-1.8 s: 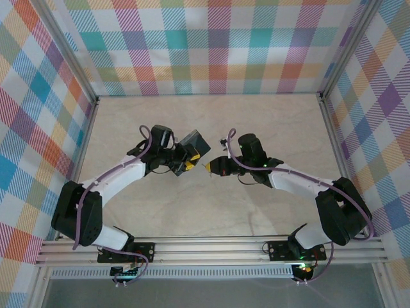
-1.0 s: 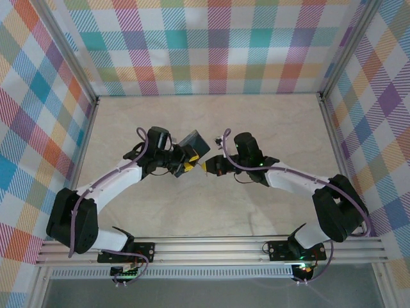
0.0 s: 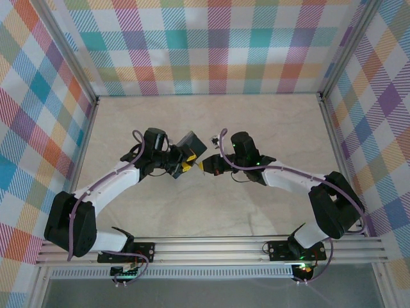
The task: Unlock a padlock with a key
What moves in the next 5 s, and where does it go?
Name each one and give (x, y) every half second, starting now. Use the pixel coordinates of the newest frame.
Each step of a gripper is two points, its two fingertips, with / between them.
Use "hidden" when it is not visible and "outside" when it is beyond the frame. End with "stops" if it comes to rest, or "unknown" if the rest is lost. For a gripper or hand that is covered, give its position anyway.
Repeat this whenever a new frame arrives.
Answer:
blue patterned tin box: (184, 154) (183, 154) (183, 155) (182, 154) (182, 154) (180, 154) (177, 153) (177, 150) (176, 148) (177, 146) (177, 144)
robot's left gripper: (193, 161)/(196, 156) (192, 161)/(195, 155) (192, 161)/(195, 156) (192, 162)/(195, 156) (192, 161)/(194, 156) (190, 161)/(193, 155) (188, 160)/(191, 155) (188, 160)/(190, 154) stops
robot's right gripper: (199, 163)/(200, 163) (202, 163)/(202, 163) (202, 164)/(202, 164) (200, 162)/(200, 162) (199, 162)/(199, 162) (196, 161)/(196, 161) (194, 161)/(194, 161) (192, 161)/(193, 161) (192, 160)/(192, 160) (194, 160)/(194, 160) (193, 156)/(193, 156)

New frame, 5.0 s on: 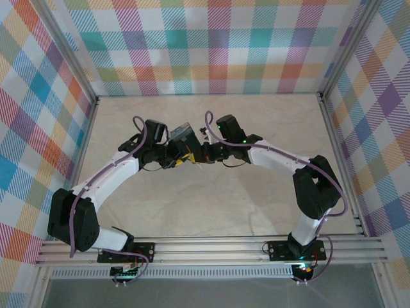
blue patterned tin box: (177, 144) (175, 151) (172, 158) (168, 155) stops
small dark padlock: (183, 158) (181, 162) (180, 166) (177, 167) (181, 171) stops
silver keys on a ring: (195, 162) (196, 163) (197, 163) (200, 166) (204, 169) (209, 165) (208, 163) (204, 162) (200, 162) (197, 162) (195, 163)
robot's left gripper: (186, 157)/(190, 153) (186, 164)/(189, 159) (183, 164)/(186, 159) (178, 166)/(183, 162) (180, 173)/(189, 165) (191, 165)/(197, 161) (201, 168)/(205, 163) (198, 162)/(201, 157) (198, 159)/(198, 158) (195, 160)/(195, 160) (190, 158)/(190, 157)
robot's right gripper: (192, 156)/(193, 156) (192, 153)/(192, 153) (196, 155)/(196, 155) (200, 157)/(200, 157) (203, 160)/(204, 160) (211, 155)/(211, 155) (208, 152)/(208, 152) (204, 153)/(204, 153) (200, 153)/(200, 153) (201, 153)/(204, 155) (204, 159)/(209, 161)

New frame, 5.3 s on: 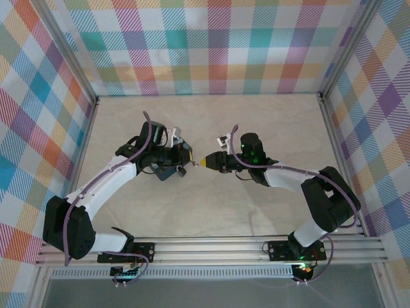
silver keys on a ring: (194, 164) (198, 167) (198, 169) (198, 169) (197, 169) (197, 170) (200, 170) (201, 170) (199, 169) (197, 167) (195, 166)
robot's left gripper: (191, 157)/(191, 157) (197, 159)/(197, 159) (198, 161)/(198, 161) (198, 162)/(198, 162) (198, 160)/(198, 160) (198, 161)/(198, 161) (199, 163)/(199, 163) (199, 164)/(199, 164) (197, 161)/(197, 161) (196, 157)/(196, 157) (195, 155)/(195, 155)
robot's right gripper: (201, 160)/(205, 161) (203, 165)/(205, 166) (199, 168)/(201, 168) (199, 167)/(200, 167) (198, 166)/(199, 166) (198, 166)/(198, 166) (203, 163)/(205, 163) (200, 163)/(202, 163) (200, 163)/(202, 163) (197, 161)/(198, 162) (197, 160)/(197, 160)

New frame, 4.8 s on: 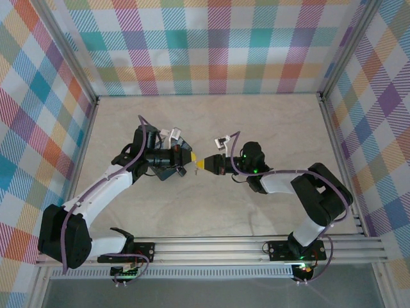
blue patterned tin box: (169, 156) (169, 156) (169, 155) (167, 152) (167, 152) (167, 152) (174, 148) (179, 149) (184, 150) stops
small dark padlock: (181, 171) (181, 171) (181, 171) hidden hidden hidden hidden hidden hidden (190, 160) (189, 160)
silver keys on a ring: (196, 167) (198, 167) (207, 169) (215, 169) (215, 169) (216, 172) (213, 173) (209, 172) (205, 171) (202, 170) (201, 168)
robot's left gripper: (196, 157)/(196, 157) (188, 157)/(196, 155) (172, 165)/(187, 161) (171, 169)/(186, 162) (177, 170)/(189, 162) (181, 170)/(187, 166) (180, 160)/(186, 157) (188, 159)/(192, 156) (191, 158)/(196, 154) stops
robot's right gripper: (197, 161)/(197, 161) (197, 161)/(197, 161) (211, 165)/(211, 165) (218, 167)/(218, 167) (217, 168)/(218, 168) (218, 170)/(218, 170) (218, 172)/(218, 172) (203, 171)/(203, 171) (205, 168)/(205, 168) (204, 166)/(204, 166) (203, 165)/(203, 165)

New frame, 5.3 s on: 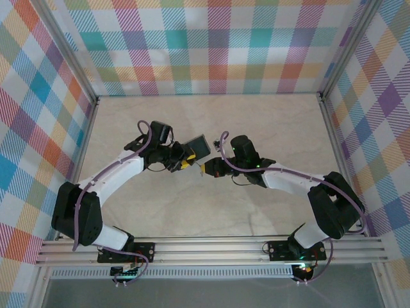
blue patterned tin box: (186, 152) (186, 152) (186, 152) (184, 150) (183, 149) (182, 150) (179, 155) (176, 160) stops
small dark padlock: (188, 160) (188, 160) (187, 160) (186, 159) (186, 158) (185, 158) (182, 161) stops
silver keys on a ring: (201, 168) (200, 168) (199, 168) (198, 166) (196, 164) (194, 163) (190, 166) (186, 169) stops
robot's left gripper: (190, 159)/(194, 155) (190, 160)/(193, 155) (190, 159)/(194, 154) (189, 158)/(193, 154) (189, 157)/(193, 153) (188, 155)/(192, 150) (183, 159)/(186, 155) (180, 165)/(184, 161) stops
robot's right gripper: (203, 165)/(203, 165) (202, 166)/(202, 166) (201, 164)/(201, 164) (200, 162)/(200, 162) (198, 160)/(198, 160) (194, 156)/(194, 156) (199, 152)/(204, 151) (204, 171)/(206, 166) (195, 169)/(196, 165) (193, 166)/(194, 163) (193, 167)/(194, 161)

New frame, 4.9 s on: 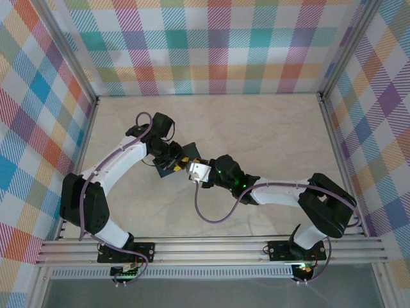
blue patterned tin box: (177, 160) (177, 158) (178, 158) (178, 157) (179, 156) (179, 155) (180, 153) (180, 151) (180, 152) (177, 154) (175, 156)
small dark padlock: (181, 164) (182, 163) (182, 162) (182, 161) (183, 160) (183, 159) (183, 157) (184, 155) (183, 157) (182, 158) (180, 159)
robot's left gripper: (182, 165)/(186, 160) (183, 163)/(187, 159) (183, 163)/(187, 159) (183, 162)/(187, 158) (183, 161)/(188, 156) (184, 159)/(188, 155) (185, 158)/(189, 153) (185, 155)/(189, 150) (184, 157)/(188, 153) (183, 158)/(187, 154) (181, 160)/(186, 156)
robot's right gripper: (193, 167)/(194, 161) (192, 172)/(193, 166) (193, 168)/(194, 162) (192, 167)/(194, 161) (193, 164)/(195, 158) (191, 163)/(192, 158) (192, 159)/(193, 156) (192, 155)/(192, 155) (190, 161)/(194, 155) (193, 158)/(200, 154) (191, 161)/(198, 159)

